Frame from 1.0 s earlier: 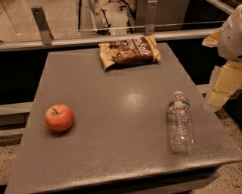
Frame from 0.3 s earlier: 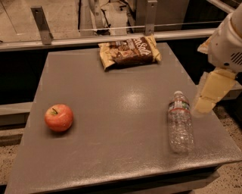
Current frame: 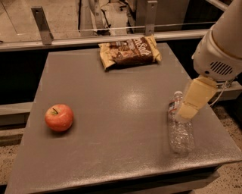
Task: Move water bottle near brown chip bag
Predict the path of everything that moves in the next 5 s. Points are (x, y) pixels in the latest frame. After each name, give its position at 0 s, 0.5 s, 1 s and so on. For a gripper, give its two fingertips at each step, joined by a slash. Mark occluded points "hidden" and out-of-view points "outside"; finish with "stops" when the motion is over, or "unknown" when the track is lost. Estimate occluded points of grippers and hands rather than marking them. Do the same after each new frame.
clear plastic water bottle: (181, 124) (181, 124) (181, 124) (181, 124) (183, 123) (186, 117) (189, 108) (192, 91) (190, 82) (184, 79) (175, 74)
robot gripper: (181, 120)/(194, 58) (164, 126)/(189, 74) (158, 128)/(192, 89) (160, 128)/(194, 99) (161, 127)/(194, 105) (169, 121)/(190, 107) (175, 113)/(191, 100) (179, 98)/(194, 84) (178, 89)/(192, 75) (173, 86)/(186, 72) (166, 81)/(177, 67)

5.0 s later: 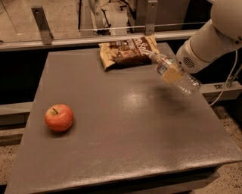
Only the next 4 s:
clear plastic water bottle: (175, 74) (166, 72) (159, 73) (157, 75) (156, 78) (157, 80) (160, 77) stops
robot gripper: (166, 81)/(177, 67) (159, 80)/(169, 65) (154, 81)/(163, 65) (152, 84)/(160, 66) (150, 87)/(158, 67) (151, 93)/(154, 64) (153, 96)/(157, 57) (166, 91)/(174, 53) (180, 85)/(190, 49)

